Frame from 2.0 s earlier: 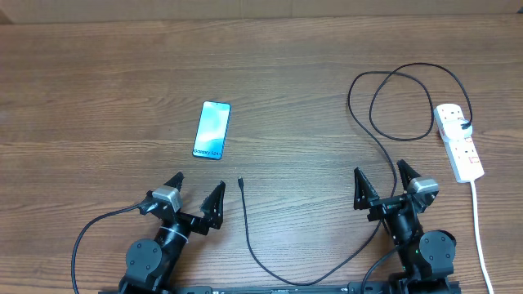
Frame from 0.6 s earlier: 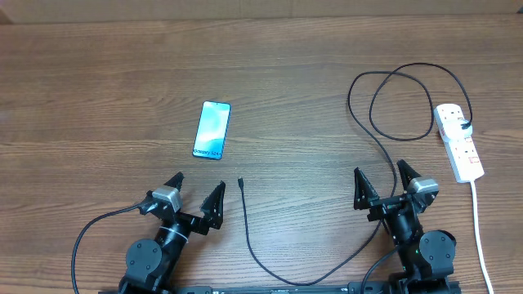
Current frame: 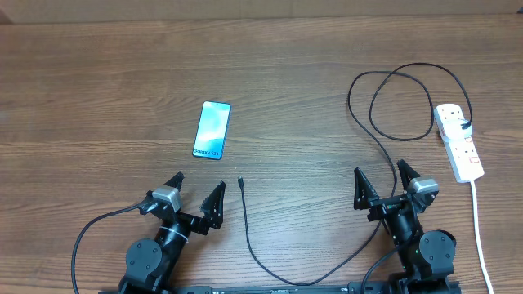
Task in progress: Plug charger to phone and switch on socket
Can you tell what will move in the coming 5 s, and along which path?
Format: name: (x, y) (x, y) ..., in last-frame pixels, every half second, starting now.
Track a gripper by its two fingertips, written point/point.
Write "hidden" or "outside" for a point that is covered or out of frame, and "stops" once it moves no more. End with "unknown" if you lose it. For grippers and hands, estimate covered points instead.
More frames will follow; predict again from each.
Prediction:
robot's left gripper: (183, 174)/(220, 185) (183, 174)/(220, 185) (183, 174)/(220, 185) (183, 174)/(220, 185) (183, 174)/(220, 185) (179, 174)/(217, 183) (185, 172)/(222, 185) (174, 174)/(216, 187) (173, 128)/(225, 131) (202, 103)/(239, 102) (226, 102)/(226, 102)

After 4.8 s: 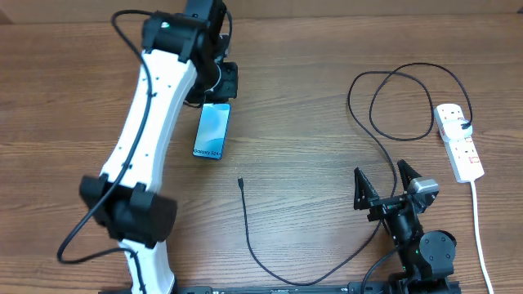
robot's left gripper: (227, 100)/(227, 100) (219, 102)/(230, 102) (203, 117)/(239, 121) (194, 122)/(229, 126) (191, 124)/(226, 126) (199, 134)/(225, 135) (197, 138)/(228, 136) (197, 118)/(234, 116) (202, 108)/(242, 108) (191, 120)/(227, 117) (197, 128)/(232, 126)

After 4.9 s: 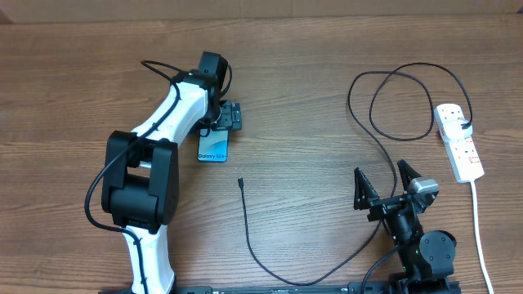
robot's left gripper: (196, 126)/(231, 123) (197, 133)/(232, 131) (198, 131)/(232, 129) (198, 131)/(232, 128) (201, 132)/(228, 130) (201, 133)/(229, 133) (199, 138)/(232, 138) (195, 131)/(228, 130) (192, 134)/(224, 131) (198, 125)/(231, 123) (197, 126)/(232, 125)
robot's right gripper: (359, 169)/(399, 162) (359, 169)/(399, 162) (359, 169)/(399, 162) (359, 169)/(399, 162) (359, 169)/(399, 162) (348, 176)/(385, 163) (361, 161)/(403, 150) (344, 141)/(383, 133) (328, 155)/(360, 150) (324, 162)/(355, 161) (324, 162)/(355, 162)

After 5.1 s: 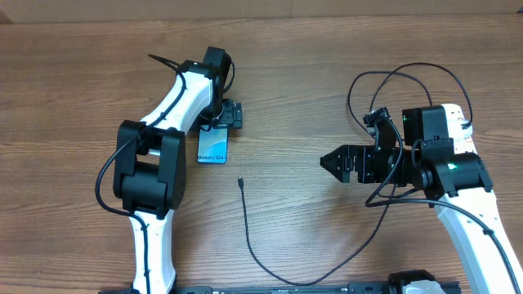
blue-screen smartphone: (213, 135) (215, 135) (217, 135) (217, 135) (222, 137) (231, 142) (235, 143) (235, 145) (235, 151) (234, 153) (233, 156)
robot's left gripper: (198, 127)/(231, 126) (198, 136)/(230, 135) (201, 135)/(229, 134) (202, 134)/(229, 133) (207, 139)/(230, 137) (220, 142)/(244, 139) (222, 143)/(246, 139) (222, 145)/(246, 141) (221, 150)/(245, 147) (221, 153)/(245, 150) (219, 157)/(245, 153)
robot's right gripper: (324, 163)/(355, 162) (324, 166)/(355, 166) (324, 167)/(355, 167) (324, 167)/(355, 167) (325, 168)/(356, 169) (319, 161)/(348, 165) (293, 158)/(317, 161) (260, 151)/(280, 154) (238, 158)/(254, 160) (233, 162)/(245, 164) (237, 165)/(242, 166)

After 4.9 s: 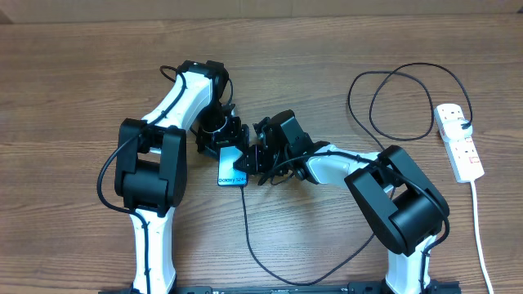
blue-screen smartphone: (234, 156) (230, 158) (253, 139) (253, 135) (253, 131) (254, 131) (255, 129) (232, 131) (210, 132) (215, 132) (220, 132)
robot's left gripper: (219, 157)/(245, 153) (217, 157)/(249, 151) (245, 144)/(264, 134) (260, 118)/(266, 111) (266, 119)/(268, 114) (266, 127)/(268, 122) (268, 124)/(268, 124) (241, 120)/(241, 120) (219, 129)/(219, 129) (226, 129)/(227, 129) (228, 129)/(228, 129)
robot's right gripper: (237, 165)/(242, 166) (239, 165)/(239, 165) (262, 147)/(262, 147) (264, 142)/(264, 142) (259, 146)/(259, 146) (260, 145)/(260, 145) (260, 142)/(262, 146) (274, 130)/(276, 139) (290, 162)/(297, 165) (289, 174)/(289, 174) (284, 173)/(287, 173)

